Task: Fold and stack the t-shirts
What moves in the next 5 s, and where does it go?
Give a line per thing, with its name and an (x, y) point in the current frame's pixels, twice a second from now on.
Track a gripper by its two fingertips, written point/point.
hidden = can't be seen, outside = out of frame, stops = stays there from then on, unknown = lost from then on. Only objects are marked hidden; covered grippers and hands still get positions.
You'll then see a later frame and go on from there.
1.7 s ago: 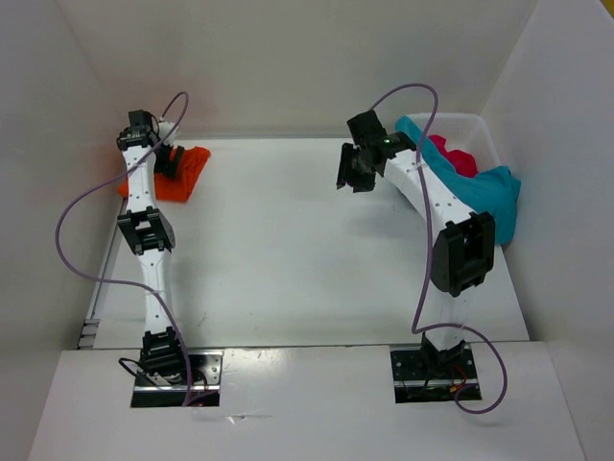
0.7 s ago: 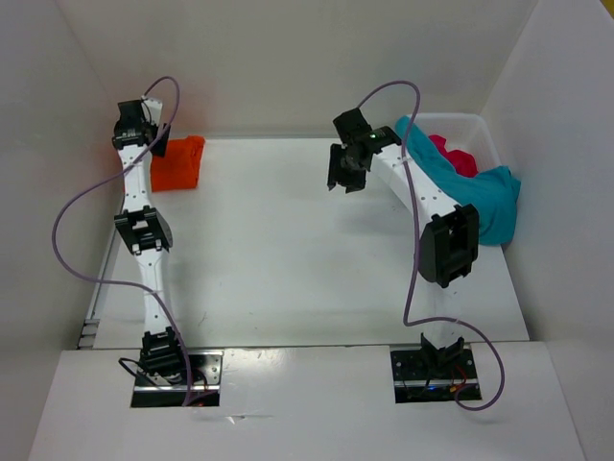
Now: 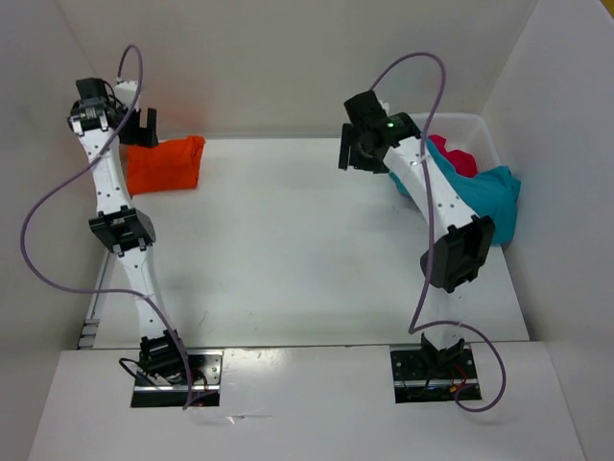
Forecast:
teal t-shirt: (457, 185) (457, 185) (455, 185) (451, 185) (448, 188) (448, 189) (448, 189) (446, 188) (442, 179) (431, 160) (382, 180)
robot's left gripper: (131, 138)/(158, 143) (223, 193)/(243, 204) (231, 218)/(251, 229) (231, 217)/(251, 229) (232, 217)/(253, 229) (233, 218)/(254, 230) (234, 218)/(254, 230) (233, 219)/(254, 231) (233, 219)/(253, 231) (233, 219)/(253, 231) (210, 200)/(233, 211)
robot's right gripper: (349, 168)/(374, 170) (462, 140)/(490, 156) (496, 187)/(519, 202) (492, 196)/(493, 197) (489, 183)/(497, 189) (484, 186)/(496, 194) (485, 199)/(485, 199) (474, 202)/(491, 212) (483, 205)/(483, 205) (480, 110)/(480, 110) (410, 57)/(412, 57)

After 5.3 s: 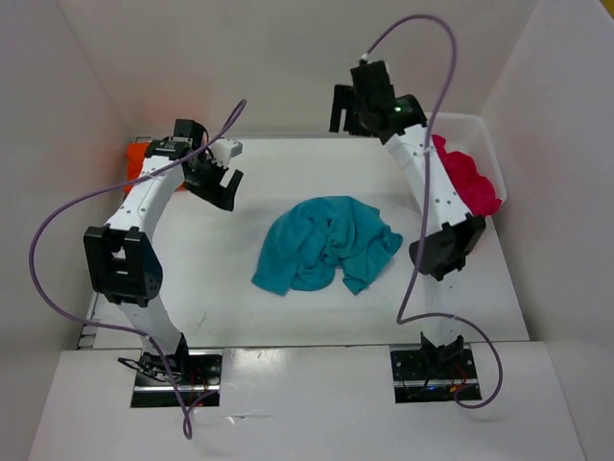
teal t-shirt: (326, 243) (326, 243) (326, 243) (324, 243) (321, 242) (304, 193) (292, 176) (292, 207) (292, 194) (293, 169) (292, 172)
robot's left gripper: (210, 195)/(233, 209) (224, 260)/(236, 284) (245, 261)/(258, 283) (253, 275)/(253, 275) (249, 266)/(249, 266) (198, 138)/(198, 138) (176, 141)/(176, 141) (193, 241)/(193, 241) (160, 60)/(160, 60) (190, 189)/(190, 189) (182, 266)/(182, 266)
robot's right gripper: (335, 125)/(366, 128) (360, 212)/(380, 214) (336, 237)/(353, 240) (332, 244)/(349, 246) (342, 246)/(342, 246) (383, 129)/(383, 129) (427, 124)/(427, 124) (385, 206)/(385, 206) (434, 51)/(434, 51) (408, 181)/(408, 181) (376, 271)/(376, 271)

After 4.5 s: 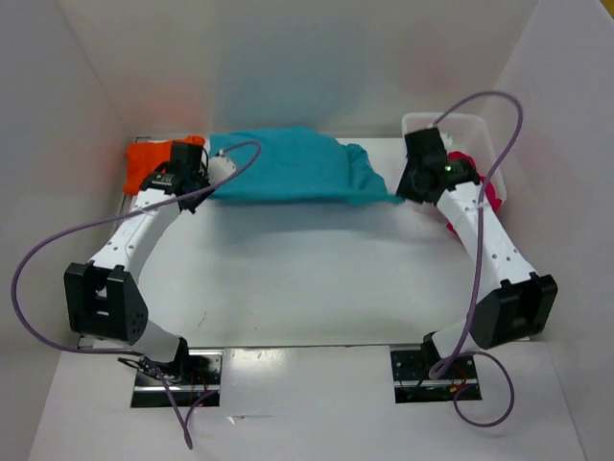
teal t-shirt: (294, 168) (292, 173) (285, 120) (290, 158) (288, 209) (285, 237) (284, 234) (284, 231) (284, 231) (282, 231) (279, 230)
robot's left gripper: (189, 198)/(189, 198) (182, 264)/(182, 264) (149, 53)/(149, 53) (183, 190)/(183, 190) (176, 262)/(176, 262) (172, 265)/(172, 265) (172, 256)/(172, 256) (162, 246)/(180, 262) (161, 261)/(184, 274) (170, 272)/(182, 278) (168, 274)/(168, 274)
robot's right gripper: (407, 195)/(407, 195) (376, 268)/(376, 268) (434, 65)/(434, 65) (413, 179)/(413, 179) (382, 266)/(382, 266) (372, 257)/(372, 257) (374, 222)/(374, 222) (362, 210)/(380, 211) (351, 271)/(365, 274) (357, 285)/(361, 286) (371, 271)/(371, 271)

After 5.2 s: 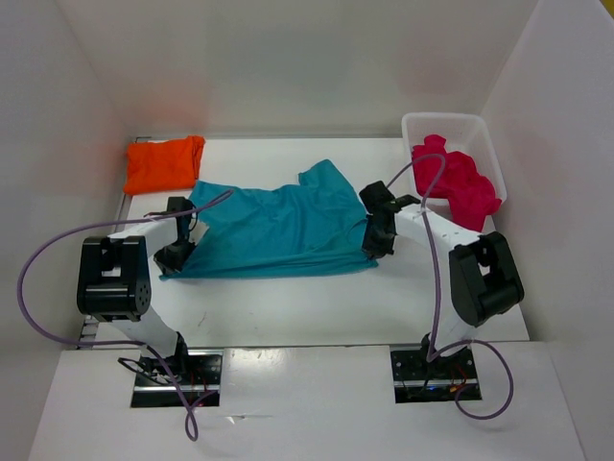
robot's left gripper: (166, 273)/(166, 273) (158, 267)/(169, 274) (151, 251)/(171, 261) (163, 249)/(178, 258) (166, 246)/(166, 246) (149, 225)/(173, 236) (275, 196)/(285, 216) (308, 239)/(313, 250) (307, 250)/(311, 258) (309, 253)/(309, 253) (309, 242)/(309, 242)
robot's right gripper: (370, 258)/(370, 258) (372, 243)/(392, 250) (366, 262)/(383, 272) (372, 269)/(372, 269) (377, 283)/(377, 283) (365, 277)/(381, 290) (371, 270)/(388, 284) (373, 274)/(387, 286) (373, 274)/(387, 286) (368, 278)/(383, 291) (374, 287)/(374, 287)

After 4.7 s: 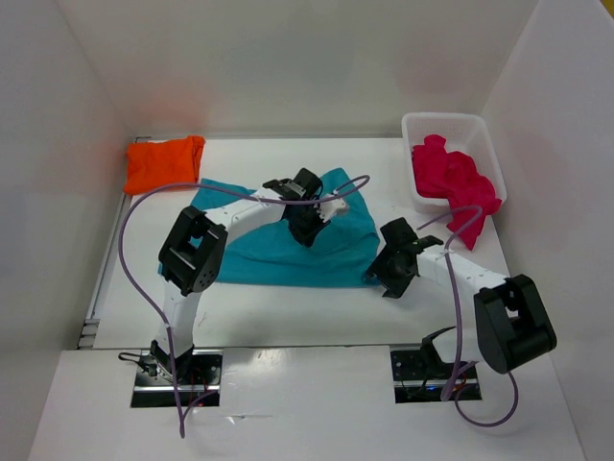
robot's left gripper: (311, 246)/(311, 246) (305, 236)/(305, 236) (299, 227)/(299, 227) (295, 232)/(297, 234) (292, 232)/(295, 235) (292, 234)/(295, 237) (292, 236)/(294, 239) (295, 233)/(295, 233) (300, 225)/(300, 225) (296, 225)/(305, 234) (304, 222)/(313, 231)
robot's right gripper: (368, 282)/(383, 294) (374, 286)/(374, 286) (370, 284)/(379, 290) (351, 232)/(360, 236) (339, 240)/(350, 242) (332, 237)/(344, 239) (335, 239)/(337, 239) (341, 232)/(341, 232) (348, 225)/(348, 225) (348, 219)/(362, 224) (363, 242)/(378, 249)

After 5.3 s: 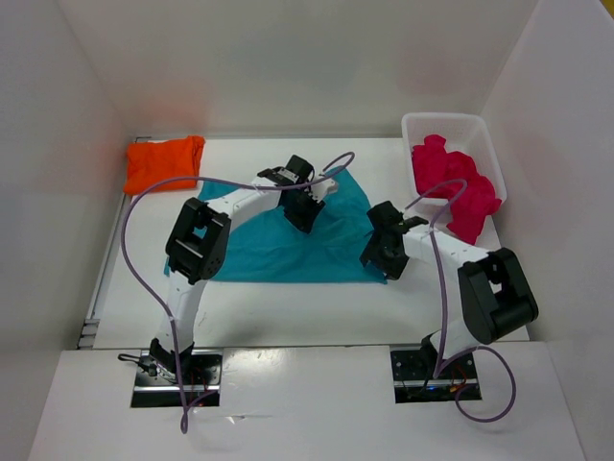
teal t-shirt: (281, 232) (282, 232) (282, 232) (282, 232) (282, 232) (282, 233) (280, 246) (278, 262) stops
robot's left gripper: (305, 228)/(310, 232) (298, 221)/(307, 229) (225, 196)/(245, 212) (154, 271)/(178, 283) (152, 263)/(175, 265) (168, 270)/(177, 270) (170, 274)/(170, 274) (160, 296)/(162, 296) (138, 213)/(159, 220) (190, 199)/(208, 203) (197, 211)/(215, 214)
robot's right gripper: (367, 266)/(385, 276) (368, 269)/(385, 281) (367, 261)/(388, 277) (367, 271)/(389, 287) (367, 274)/(387, 290) (376, 282)/(377, 282) (376, 282)/(376, 282) (366, 308)/(377, 316) (353, 243)/(372, 254) (343, 198)/(364, 202) (340, 198)/(359, 200)

